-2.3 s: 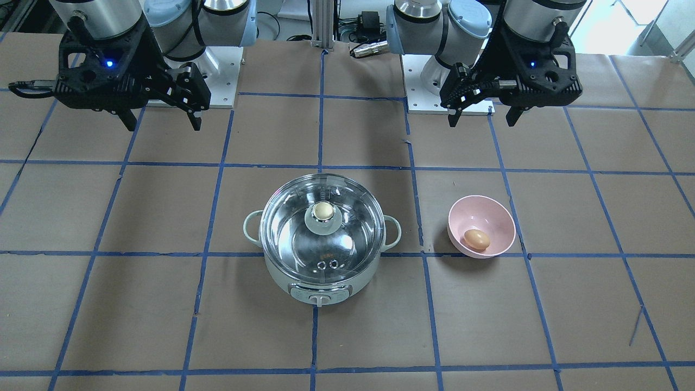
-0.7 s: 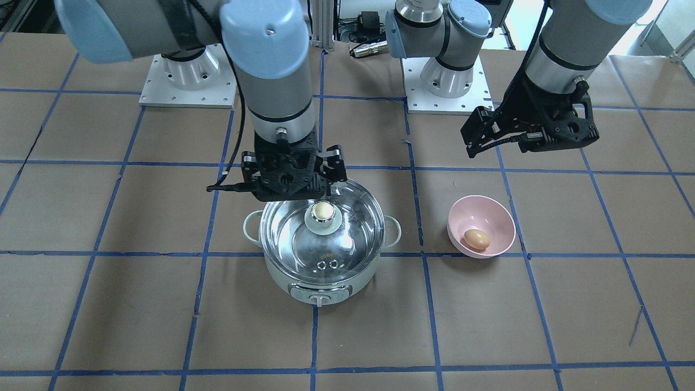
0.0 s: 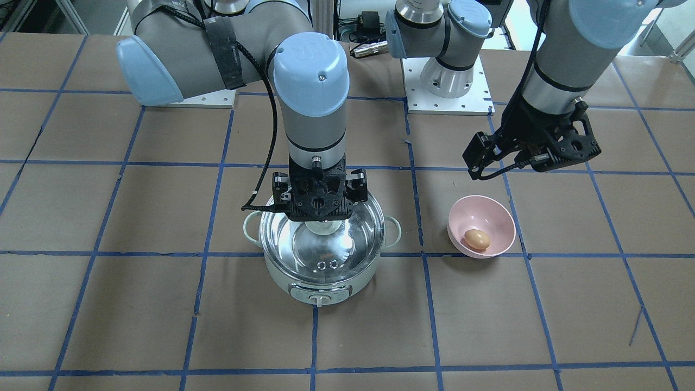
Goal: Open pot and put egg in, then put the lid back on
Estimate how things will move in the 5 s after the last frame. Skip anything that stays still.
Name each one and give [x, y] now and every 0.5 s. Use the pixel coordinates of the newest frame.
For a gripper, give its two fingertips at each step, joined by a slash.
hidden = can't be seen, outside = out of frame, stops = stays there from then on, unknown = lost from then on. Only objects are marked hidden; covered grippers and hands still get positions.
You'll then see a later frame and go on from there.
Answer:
glass pot lid: [323, 227] [323, 227] [323, 227] [323, 227] [293, 212] [261, 195] [233, 177] [205, 160] [194, 151] stops
robot's left gripper: [508, 182]/[469, 195] [498, 190]/[469, 212] [509, 195]/[485, 219] [506, 212]/[489, 240] [489, 202]/[478, 232] [486, 203]/[477, 233] [486, 205]/[478, 235] [485, 210]/[477, 240] [484, 214]/[476, 244] stops
robot's right gripper: [343, 213]/[296, 214] [342, 214]/[300, 215] [339, 217]/[305, 218] [335, 220]/[310, 221] [333, 217]/[306, 218] [267, 179]/[236, 178] [222, 151]/[191, 150] [210, 139]/[179, 139] [198, 133]/[167, 133] [201, 131]/[170, 131] [205, 131]/[174, 131]

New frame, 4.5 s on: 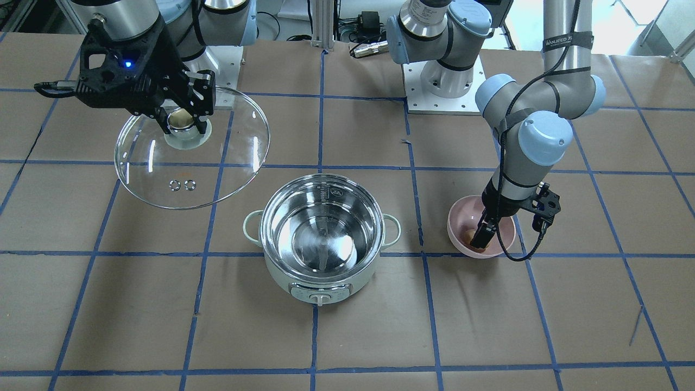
brown egg: [476, 239] [476, 239] [476, 239] [477, 239] [478, 239] [477, 239] [484, 239] [491, 240] [466, 237] [421, 233] [391, 237]
robot's left gripper: [485, 217]/[474, 245] [486, 218]/[474, 246] [485, 221]/[474, 248] [484, 222]/[471, 247] [480, 225]/[470, 245] [479, 230]/[472, 243] [481, 232]/[474, 245] [493, 235]/[486, 249] [474, 230]/[466, 246] [422, 225]/[412, 239] [381, 223]/[368, 236]

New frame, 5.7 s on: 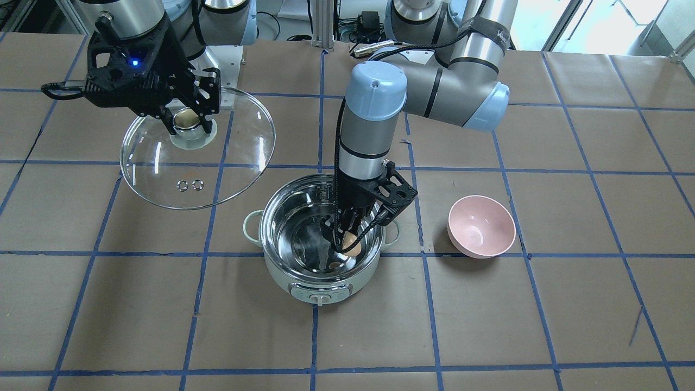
glass pot lid: [198, 148] [198, 148] [198, 148] [199, 148] [224, 163] [265, 189] [307, 214] [320, 223] [323, 226] stops
brown egg: [351, 243] [341, 249] [335, 257] [328, 266] stops
robot's left gripper: [348, 239]/[334, 251] [340, 243]/[327, 256] [345, 239]/[323, 259] [396, 226]/[371, 251] [475, 177]/[444, 201] [509, 124]/[465, 138] [518, 108]/[467, 113] stops
robot's right gripper: [208, 131]/[177, 132] [208, 131]/[177, 132] [208, 131]/[177, 132] [208, 130]/[177, 131] [209, 131]/[178, 132] [253, 151]/[223, 154] [324, 201]/[297, 204] [331, 208]/[304, 211] [335, 214]/[310, 216] stops

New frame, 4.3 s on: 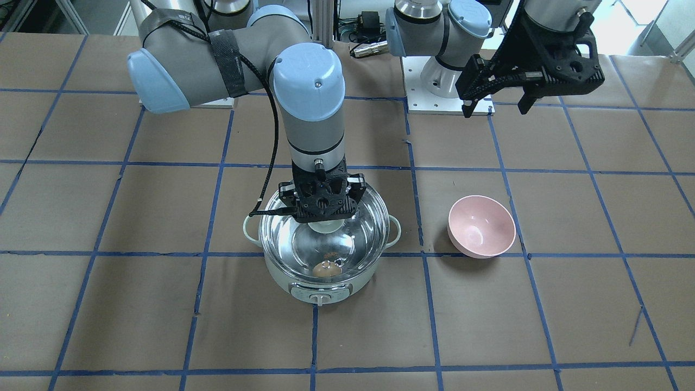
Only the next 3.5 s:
robot's right gripper: [338, 216]/[312, 218] [337, 216]/[312, 219] [335, 216]/[310, 219] [332, 217]/[307, 220] [333, 217]/[303, 220] [334, 206]/[283, 212] [231, 160]/[171, 158] [207, 145]/[147, 142]

